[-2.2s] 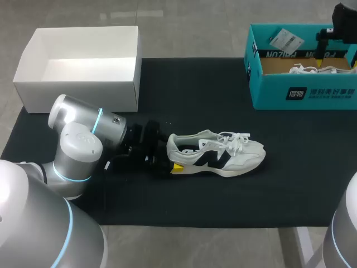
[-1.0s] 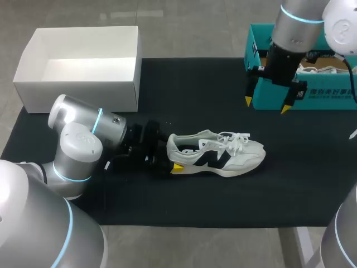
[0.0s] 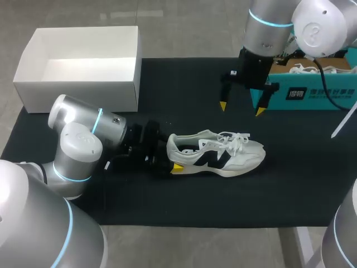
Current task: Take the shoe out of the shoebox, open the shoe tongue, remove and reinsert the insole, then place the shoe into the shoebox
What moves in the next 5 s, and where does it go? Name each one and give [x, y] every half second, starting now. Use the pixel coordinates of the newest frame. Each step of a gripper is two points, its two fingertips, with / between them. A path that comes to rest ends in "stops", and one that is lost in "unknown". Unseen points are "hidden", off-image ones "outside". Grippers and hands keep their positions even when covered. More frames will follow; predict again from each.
robot's right gripper: [225, 110]/[254, 115] [209, 123]/[239, 129] [199, 136]/[228, 138] [192, 143]/[220, 142] [194, 148]/[221, 145] [204, 149]/[225, 146] [216, 142]/[224, 141] [230, 135]/[231, 135] [254, 138]/[255, 138] [259, 149]/[267, 151] [235, 135]/[263, 140]

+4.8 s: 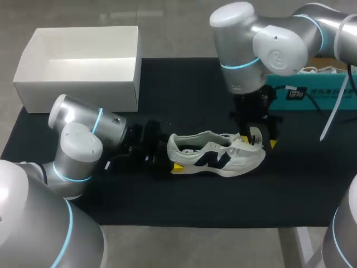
robot's right gripper: [251, 144]/[271, 147] [218, 128]/[249, 130] [195, 141]/[226, 132] [191, 143]/[213, 125] [193, 136]/[198, 125] [202, 135]/[202, 135] [206, 135]/[206, 135] [203, 136]/[203, 136] [202, 135]/[202, 135] [203, 145]/[203, 144] [205, 160]/[205, 159]

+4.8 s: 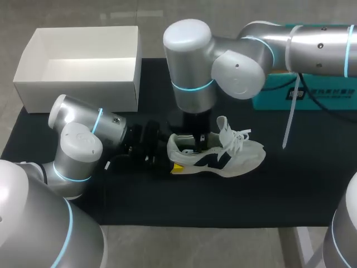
black insole: [215, 158] [215, 158] [215, 158] [215, 158] [215, 159] [215, 159] [215, 160] [214, 160] [214, 159] [216, 152] [216, 145]
robot's right gripper: [204, 153]/[204, 153] [207, 156]/[207, 156] [207, 150]/[208, 147] [206, 154]/[207, 149] [205, 162]/[207, 154] [205, 157]/[205, 157] [205, 158]/[205, 157] [204, 158]/[204, 157] [203, 155]/[203, 155] [209, 149]/[209, 148] [214, 138]/[214, 137]

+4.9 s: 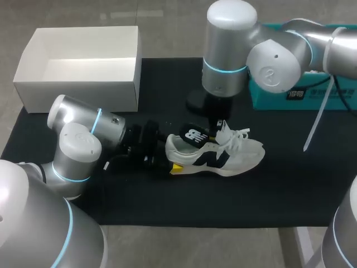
black insole: [218, 147] [209, 138] [194, 119] [190, 95] [194, 88] [198, 83] [205, 75] [215, 67] [219, 64] [231, 67] [232, 72]
robot's right gripper: [214, 141]/[215, 140] [205, 129]/[205, 129] [190, 115]/[190, 114] [186, 89]/[186, 88] [189, 84]/[189, 83] [189, 76]/[189, 76] [206, 65]/[207, 65] [217, 58]/[218, 58] [224, 52]/[224, 52] [236, 54]/[236, 54] [236, 55]/[236, 55]

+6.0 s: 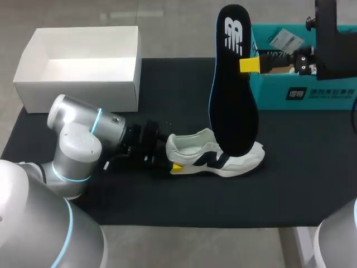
robot's left gripper: [183, 150]/[182, 168] [183, 150]/[182, 168] [180, 146]/[180, 165] [181, 140]/[181, 160] [181, 140]/[182, 160] [178, 137]/[177, 157] [174, 133]/[175, 155] [170, 129]/[171, 152] [170, 130]/[171, 152] [171, 129]/[172, 152] [183, 121]/[182, 143]

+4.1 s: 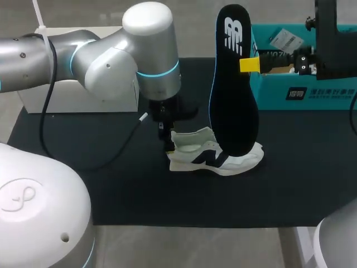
white sneaker: [215, 152] [215, 152] [215, 152] [215, 152] [215, 151] [215, 151] [209, 144] [202, 135] [196, 131] [195, 127] [202, 125]
robot's left gripper: [170, 130]/[171, 152] [171, 129]/[172, 151] [186, 118]/[186, 140] [206, 123]/[206, 137] [204, 137]/[204, 140] [205, 140]/[205, 140] [205, 133]/[205, 133] [199, 118]/[199, 118] [200, 119]/[199, 119] [201, 114]/[201, 114] [209, 114]/[208, 114]

